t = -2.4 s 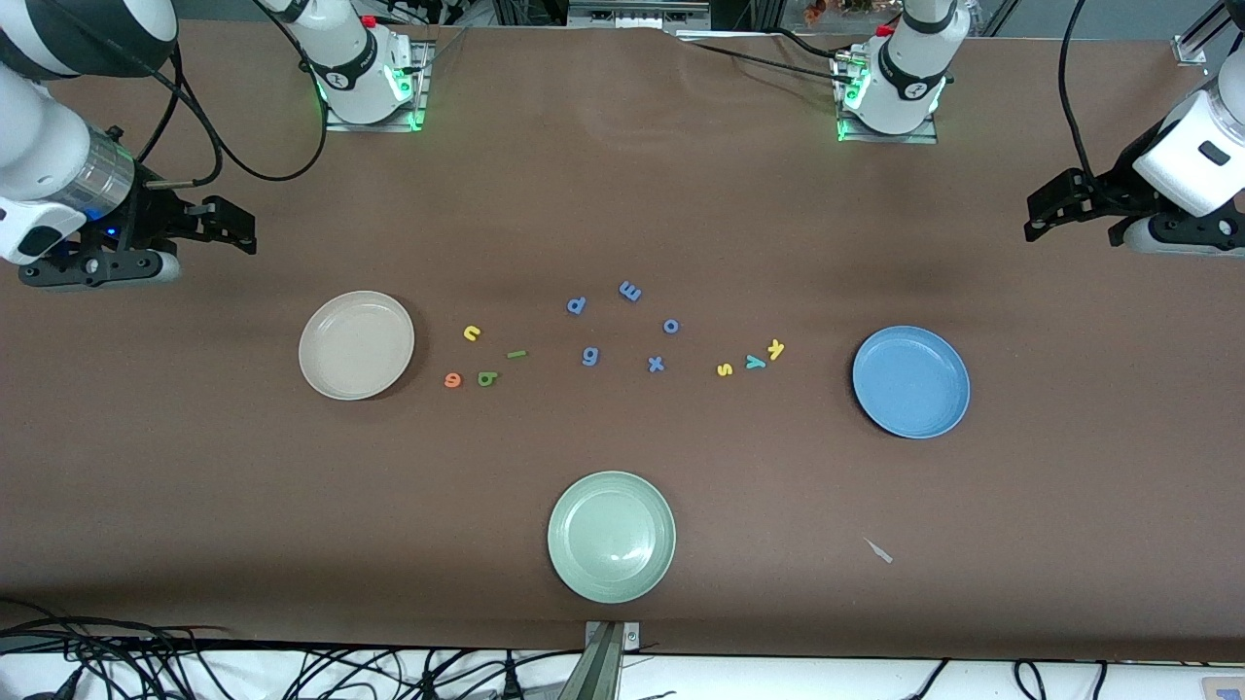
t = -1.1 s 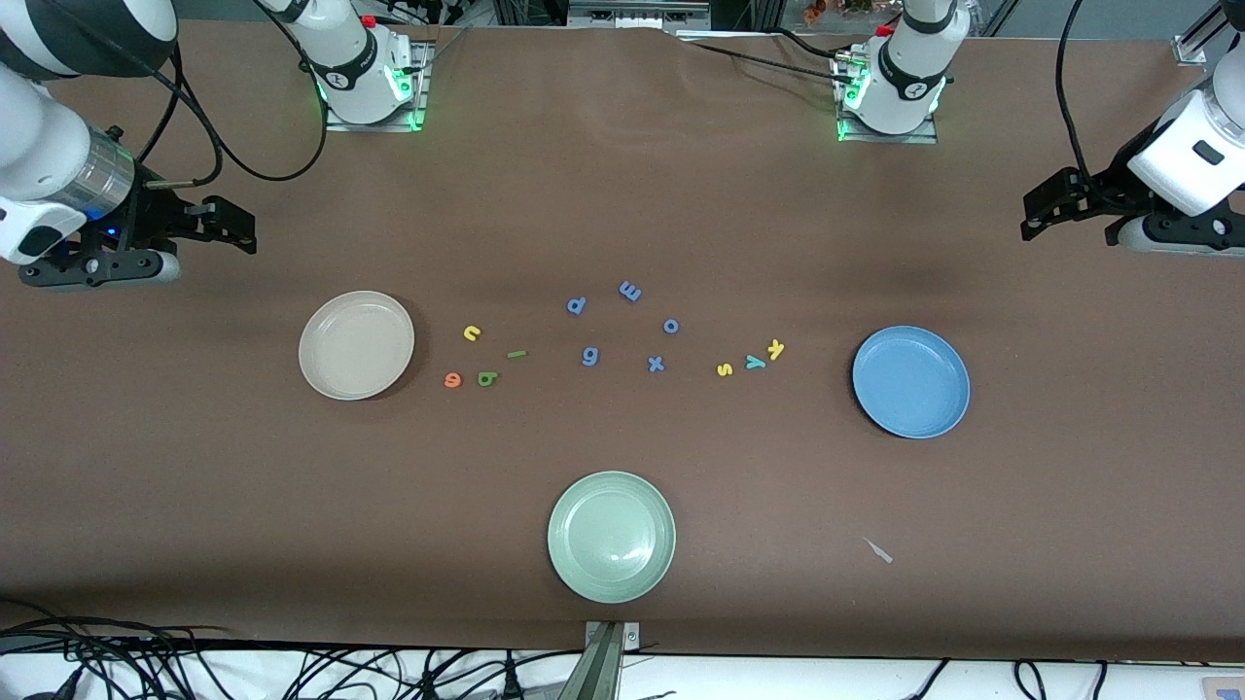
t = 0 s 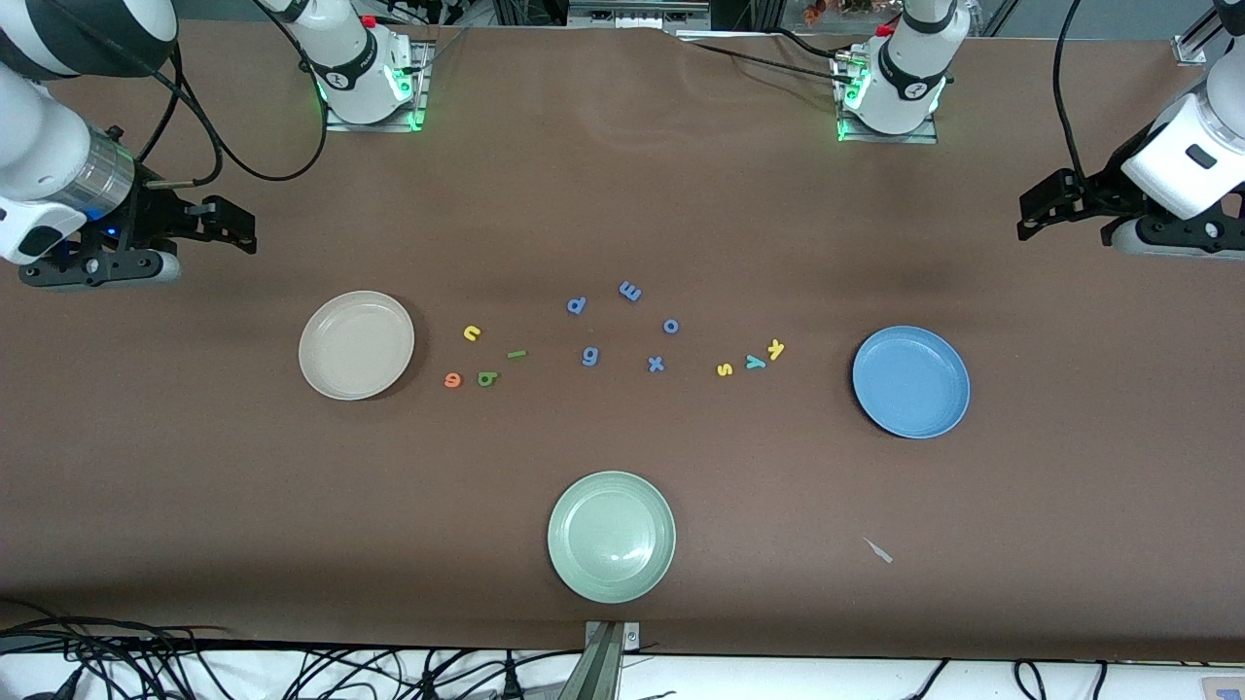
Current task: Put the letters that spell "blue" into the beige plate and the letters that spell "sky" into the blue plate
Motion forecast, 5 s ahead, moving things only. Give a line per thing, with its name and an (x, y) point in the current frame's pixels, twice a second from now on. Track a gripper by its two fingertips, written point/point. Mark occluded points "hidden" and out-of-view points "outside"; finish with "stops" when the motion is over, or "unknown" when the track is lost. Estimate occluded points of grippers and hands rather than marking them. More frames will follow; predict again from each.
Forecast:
robot's left gripper: (1021, 233)/(1097, 238) (994, 229)/(1067, 236) (914, 228)/(983, 244) (836, 264)/(897, 285) (785, 325)/(838, 346) (770, 322)/(809, 351) (764, 328)/(790, 353) (769, 340)/(781, 351) (792, 348)/(802, 357) (890, 350)/(899, 360) (884, 339)/(905, 363)
robot's right gripper: (179, 253)/(251, 247) (180, 253)/(252, 247) (193, 252)/(263, 246) (239, 268)/(306, 261) (334, 299)/(395, 295) (406, 322)/(458, 324) (422, 328)/(471, 335) (440, 324)/(487, 336) (443, 326)/(485, 336) (456, 330)/(478, 336) (456, 334)/(470, 338)

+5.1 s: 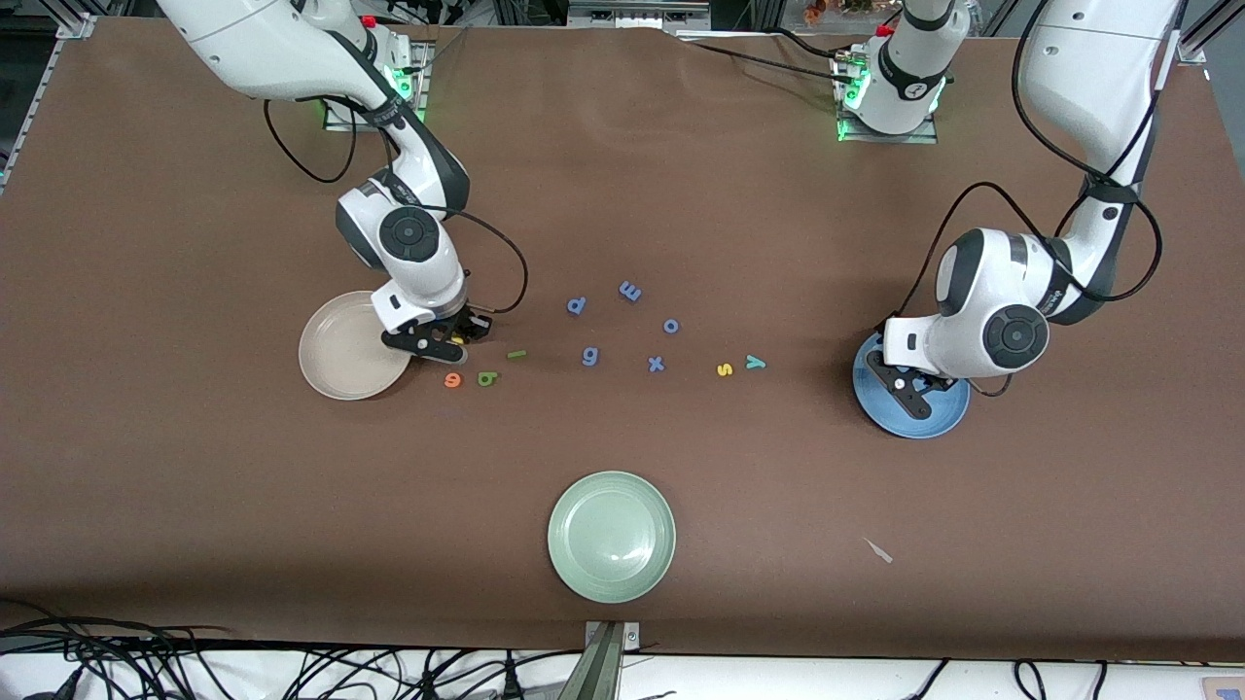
yellow letter u: (459, 336) (377, 347) (356, 379) (356, 379) (356, 379) (356, 379) (356, 379) (356, 379) hidden hidden hidden
orange letter e: (453, 379) (453, 379) (453, 379) (453, 379) (453, 379) (452, 380) (450, 381) (434, 377) (402, 368) (370, 360) (362, 358)
yellow letter s: (724, 369) (724, 369) (724, 369) (724, 369) (724, 369) hidden hidden hidden hidden (883, 379) (883, 379)
robot's left gripper: (882, 340)/(907, 368) (819, 335)/(863, 368) (739, 329)/(775, 368) (721, 349)/(743, 393) (720, 354)/(734, 386) (726, 370)/(731, 381) (815, 354)/(822, 365) (880, 363)/(887, 374) (871, 355)/(892, 389) (819, 336)/(843, 385) (776, 346)/(780, 396)
robot's right gripper: (451, 335)/(465, 338) (371, 343)/(387, 343) (351, 339)/(393, 338) (418, 350)/(459, 349) (435, 375)/(474, 373) (432, 383)/(468, 381) (440, 384)/(463, 383) (438, 381)/(453, 381) (388, 368)/(404, 366) (342, 351)/(371, 348) (394, 343)/(434, 343)

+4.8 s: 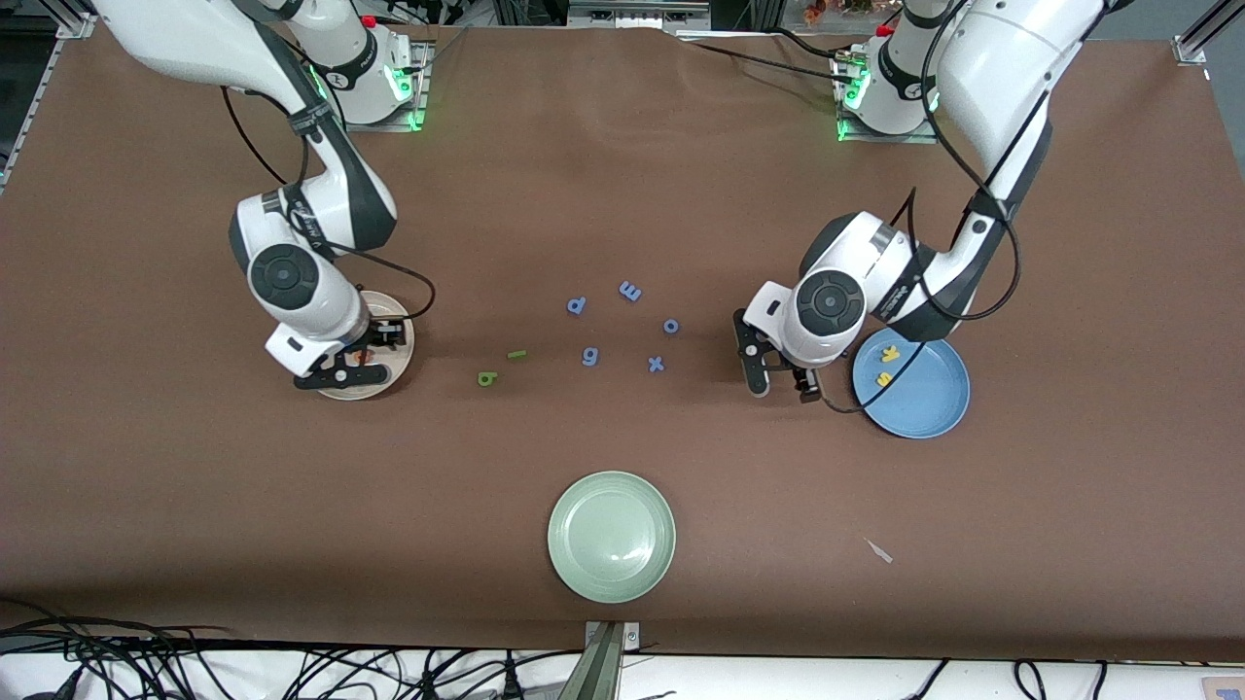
green letter b: (486, 377) (486, 377) (486, 377) (486, 377) (486, 377) (477, 375) hidden (381, 332) stops
robot's left gripper: (788, 334)/(800, 385) (760, 347)/(760, 394) (755, 344)/(753, 387) (753, 356)/(752, 378) (752, 361)/(751, 375) (768, 368)/(768, 381) (860, 384)/(862, 398) (915, 379)/(916, 395) (921, 360)/(923, 395) (927, 336)/(937, 391) (910, 315)/(943, 365)
robot's right gripper: (354, 347)/(393, 345) (441, 349)/(479, 351) (468, 368)/(506, 370) (472, 374)/(508, 375) (481, 375)/(500, 375) (465, 375)/(484, 374) (363, 348)/(385, 346) (350, 327)/(390, 323) (434, 326)/(473, 327) (490, 343)/(531, 340) (496, 352)/(536, 345)

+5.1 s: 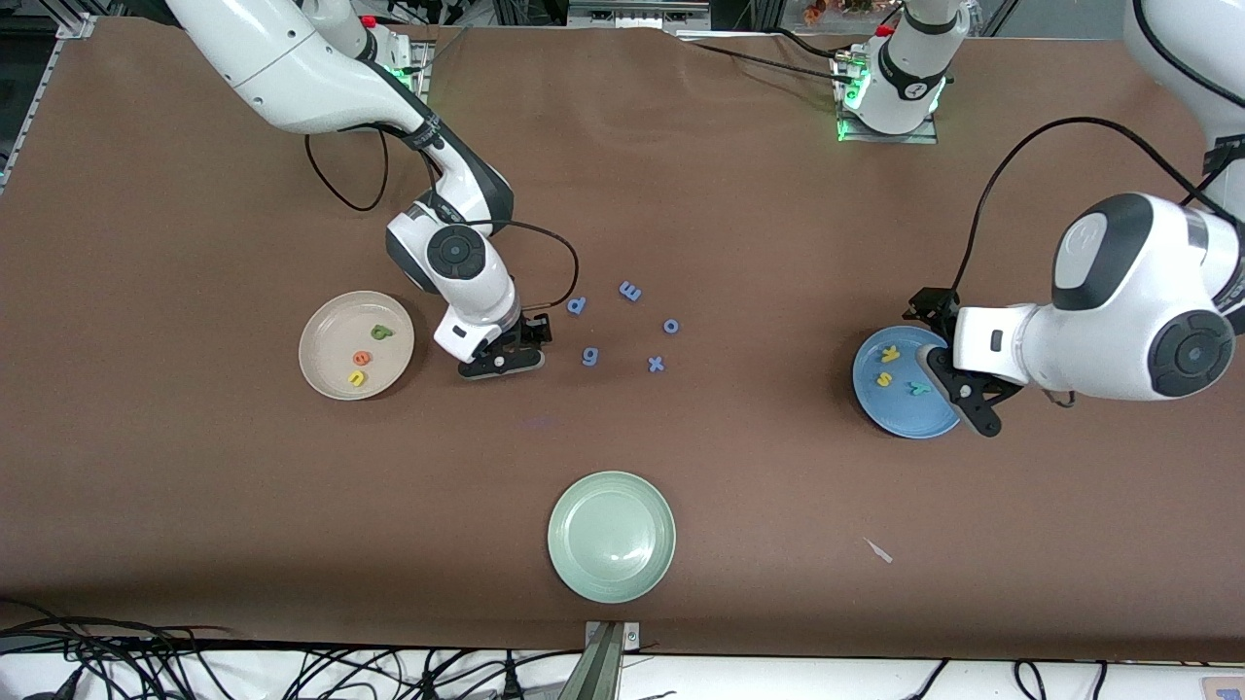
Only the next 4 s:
robot's left gripper: (910, 314)/(947, 361) (915, 279)/(974, 314) (991, 274)/(1062, 295) (999, 281)/(1073, 281) (987, 264)/(1061, 264) stops
robot's right gripper: (497, 353)/(537, 346) (502, 354)/(535, 348) (508, 355)/(526, 351) (470, 360)/(490, 356) (322, 336)/(345, 327) (296, 329)/(350, 311) (270, 312)/(331, 296) (207, 262)/(279, 246) (183, 240)/(257, 225)

